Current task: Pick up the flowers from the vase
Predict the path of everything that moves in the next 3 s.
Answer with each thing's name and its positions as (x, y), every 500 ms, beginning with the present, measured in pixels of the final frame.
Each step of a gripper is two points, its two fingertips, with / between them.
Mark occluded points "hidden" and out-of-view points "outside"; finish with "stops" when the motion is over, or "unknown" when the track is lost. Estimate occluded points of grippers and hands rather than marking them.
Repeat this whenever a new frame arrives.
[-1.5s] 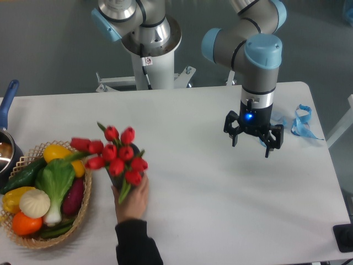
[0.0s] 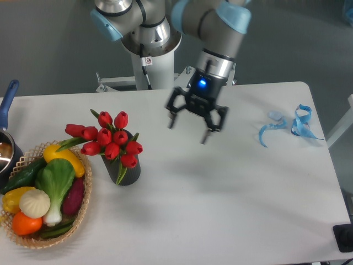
red tulip bouquet: (108, 142) (108, 142) (108, 142) (105, 140) (105, 130) (110, 114) (116, 98)
gripper: (202, 142)/(172, 128) (151, 137)/(125, 118) (129, 151)/(107, 127) (113, 147)/(112, 146) (112, 144)/(112, 144) (109, 131)/(109, 131) (107, 111)/(107, 111)

